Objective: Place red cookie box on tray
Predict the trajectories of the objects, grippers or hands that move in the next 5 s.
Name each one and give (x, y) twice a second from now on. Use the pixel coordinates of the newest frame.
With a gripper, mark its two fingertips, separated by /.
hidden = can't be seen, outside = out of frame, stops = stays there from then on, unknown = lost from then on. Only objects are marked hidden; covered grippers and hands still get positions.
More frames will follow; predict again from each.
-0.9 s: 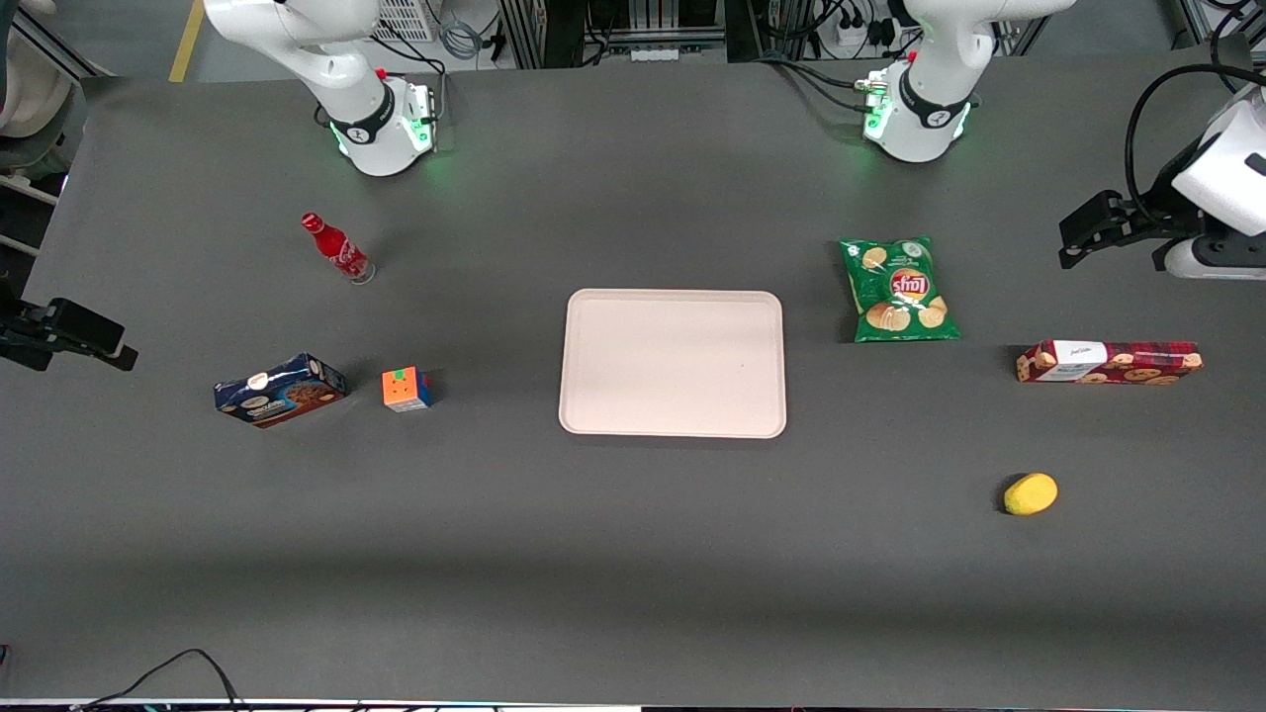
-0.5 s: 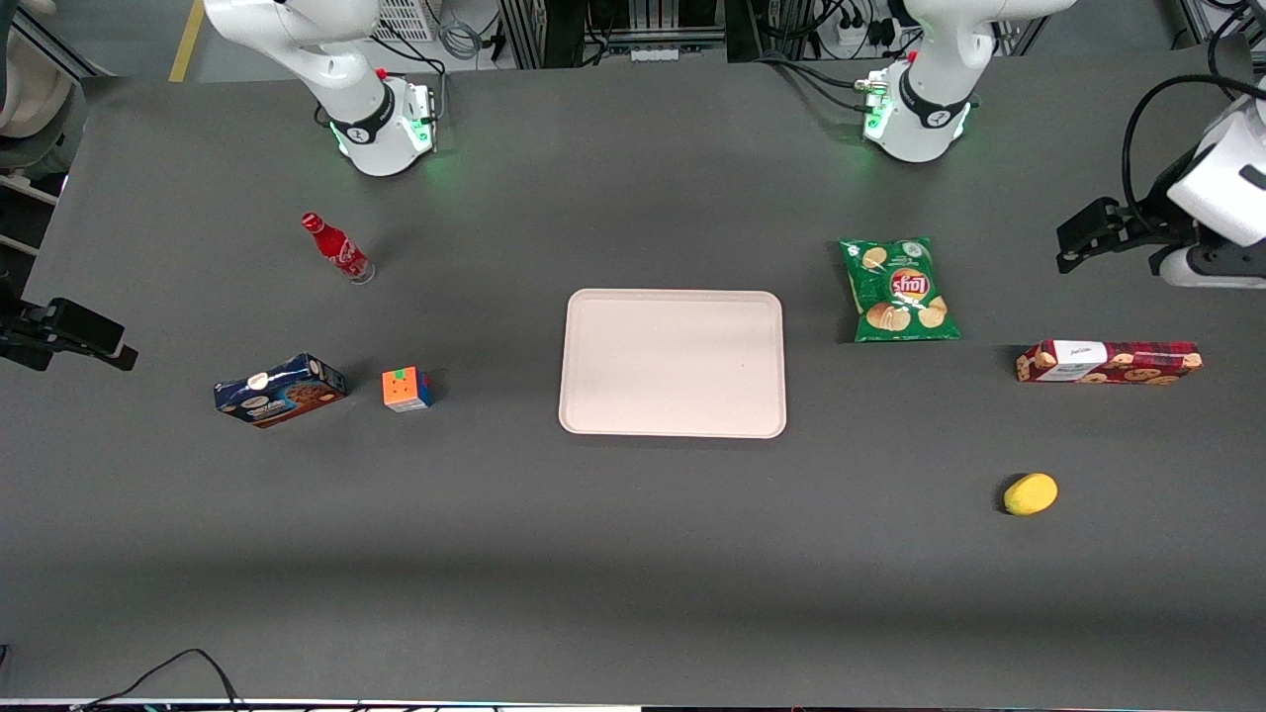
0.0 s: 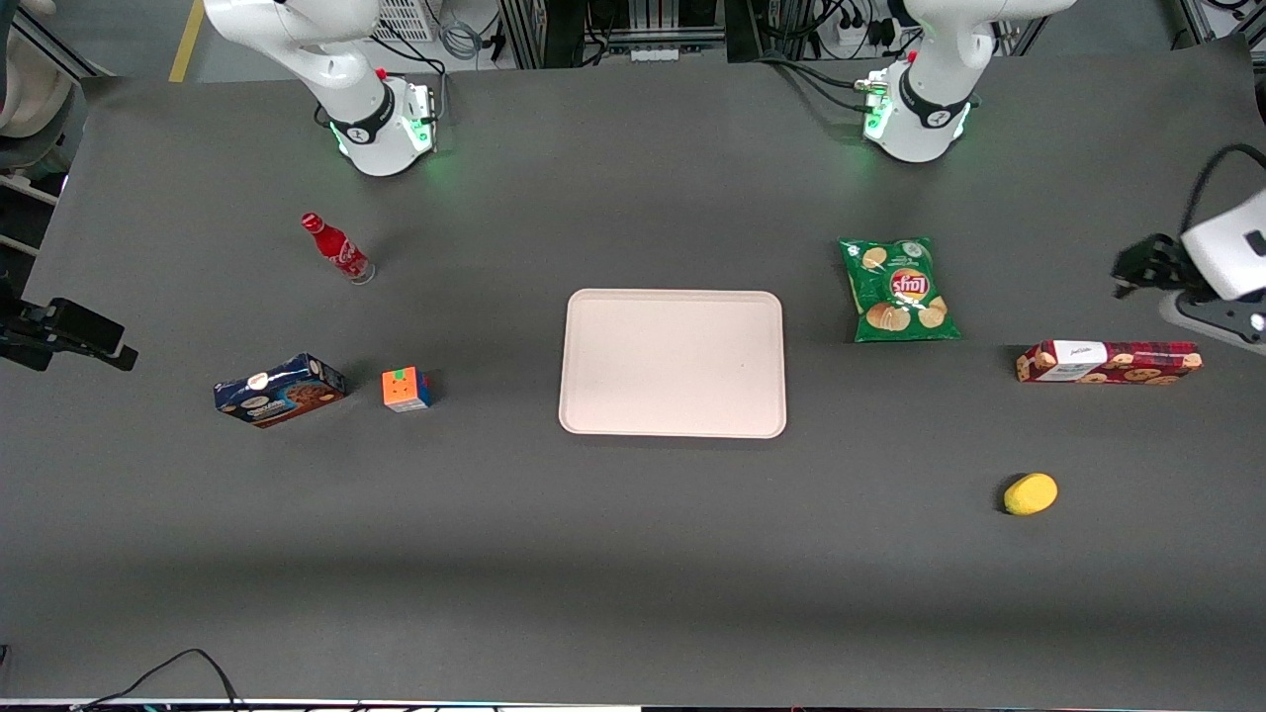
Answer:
red cookie box: (1108, 362) (1108, 362) (1108, 362) (1108, 362) (1108, 362) (1107, 360) (1102, 360) (1088, 375) (1056, 383) (904, 348) (803, 341)
gripper: (1122, 293)/(1208, 322) (1211, 341)/(1261, 405) (1161, 336)/(1180, 394) (1113, 332)/(1128, 385) (1104, 325)/(1117, 376) (1104, 323)/(1117, 372) (1105, 349)/(1108, 361) (1105, 372)/(1109, 380) (1057, 383)/(1065, 391) (892, 349)/(902, 353) (783, 330)/(793, 331)

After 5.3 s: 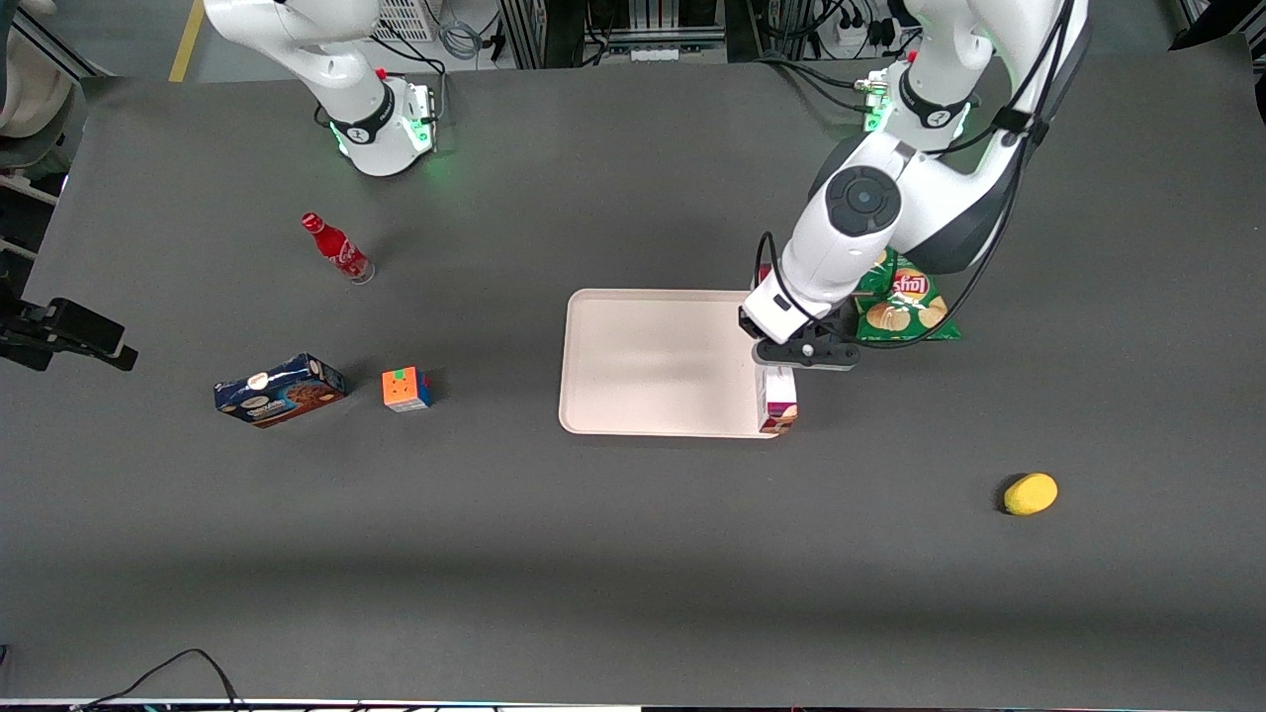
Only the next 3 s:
gripper: (767, 342)/(776, 343) (761, 353)/(770, 354) (754, 345)/(762, 346) (748, 346)/(757, 346) (742, 347)/(766, 350) (747, 358)/(802, 362) (826, 378)/(897, 378)

